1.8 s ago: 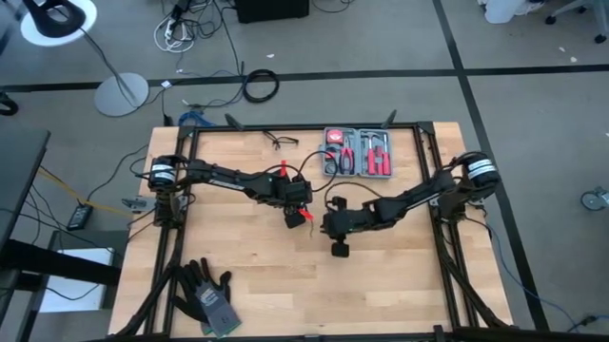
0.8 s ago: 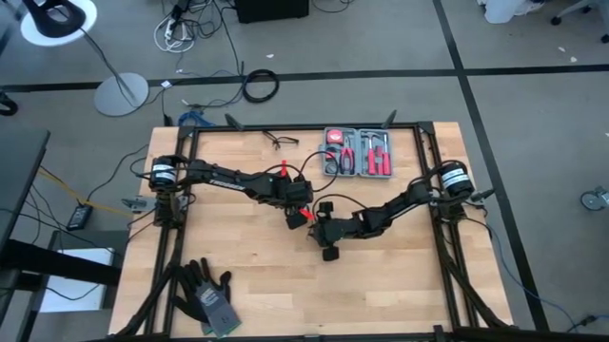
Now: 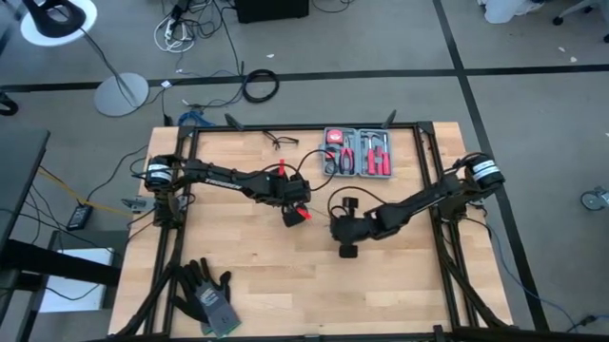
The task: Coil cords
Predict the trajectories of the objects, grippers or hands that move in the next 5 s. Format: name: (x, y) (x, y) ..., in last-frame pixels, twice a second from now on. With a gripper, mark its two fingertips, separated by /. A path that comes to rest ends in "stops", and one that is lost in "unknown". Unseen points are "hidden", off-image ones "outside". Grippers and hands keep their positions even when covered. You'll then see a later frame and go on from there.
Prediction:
thin black cord with power adapter: (307, 205) (314, 207) (324, 209) (331, 210) (333, 211) (333, 211) (341, 215) (348, 219) (355, 222) (362, 226) (362, 226)
robot's right gripper: (332, 226)/(332, 226) (368, 233)/(368, 233) (420, 230)/(420, 230) (368, 217)/(372, 211) (326, 197)/(329, 188) (308, 199)/(309, 191) (335, 208)/(335, 207) (391, 229)/(391, 229) (404, 234)/(404, 232) (344, 222)/(347, 211) (306, 210)/(309, 199)

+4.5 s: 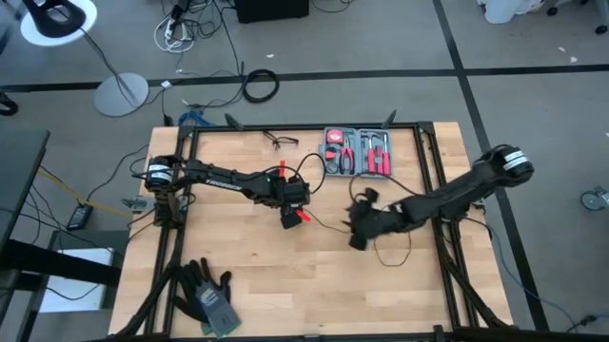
thin black cord with power adapter: (362, 226) (362, 226) (362, 226) (362, 226) (362, 226) (364, 226) (367, 226) (372, 230) (375, 232) stops
robot's right gripper: (344, 222)/(347, 211) (306, 210)/(309, 199) (319, 218)/(319, 217) (311, 218)/(311, 216) (303, 214)/(306, 204) (329, 222)/(329, 222) (404, 236)/(404, 236) (391, 228)/(393, 224) (327, 214)/(330, 202) (307, 210)/(308, 201) (344, 221)/(344, 221)

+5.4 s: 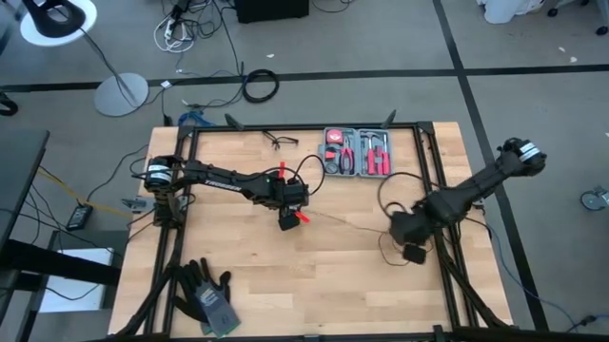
robot's right gripper: (409, 240)/(409, 240) (394, 232)/(395, 227) (330, 219)/(333, 208) (303, 218)/(305, 208) (327, 224)/(327, 224) (404, 243)/(404, 243) (396, 228)/(397, 227) (333, 213)/(336, 205) (311, 201)/(314, 194) (328, 219)/(328, 219) (367, 233)/(367, 233)

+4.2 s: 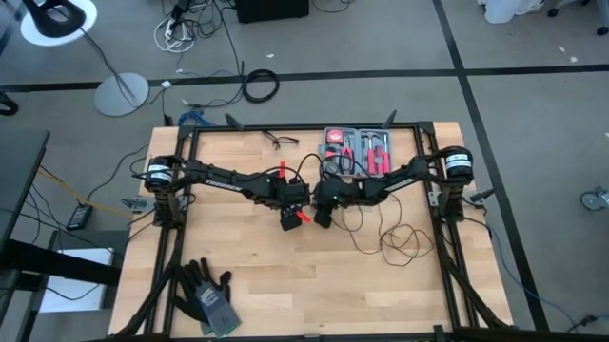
robot's right gripper: (312, 208)/(314, 202) (348, 231)/(348, 231) (357, 224)/(357, 222) (324, 208)/(328, 201) (322, 211)/(325, 206) (340, 232)/(340, 231) (411, 255)/(411, 255) (382, 233)/(384, 231) (325, 214)/(329, 206) (304, 212)/(307, 205) (326, 224)/(326, 223)

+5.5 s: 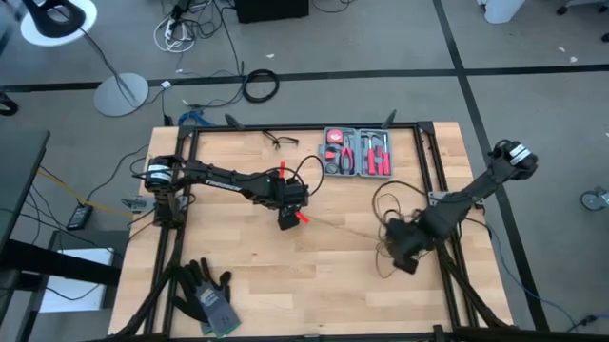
robot's right gripper: (404, 247)/(404, 247) (366, 232)/(369, 226) (308, 215)/(311, 206) (309, 215)/(309, 214) (369, 240)/(369, 240) (359, 226)/(360, 224) (307, 213)/(308, 207) (304, 214)/(305, 211) (344, 229)/(344, 228) (362, 235)/(362, 235) (330, 210)/(330, 210)

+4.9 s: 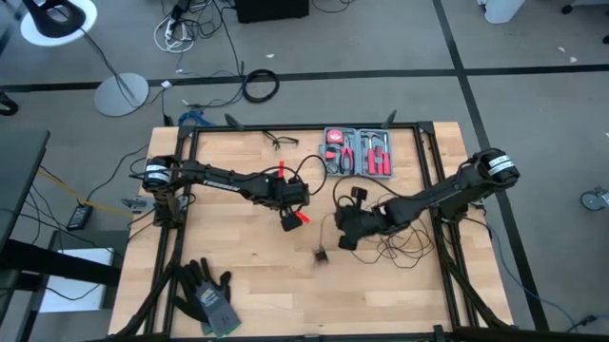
robot's left gripper: (287, 192)/(295, 211) (287, 191)/(295, 211) (289, 191)/(297, 211) (288, 192)/(296, 212) (289, 192)/(296, 211) (290, 191)/(297, 211) (287, 179)/(296, 200) (290, 182)/(298, 203) (293, 188)/(301, 208) (300, 189)/(308, 209) (300, 188)/(307, 208)
robot's right gripper: (336, 215)/(336, 215) (311, 189)/(311, 189) (341, 203)/(341, 203) (334, 214)/(334, 212) (316, 216)/(318, 211) (308, 219)/(309, 214) (305, 211)/(305, 211) (310, 209)/(312, 207) (312, 207)/(314, 199) (321, 213)/(324, 205) (318, 225)/(320, 217)

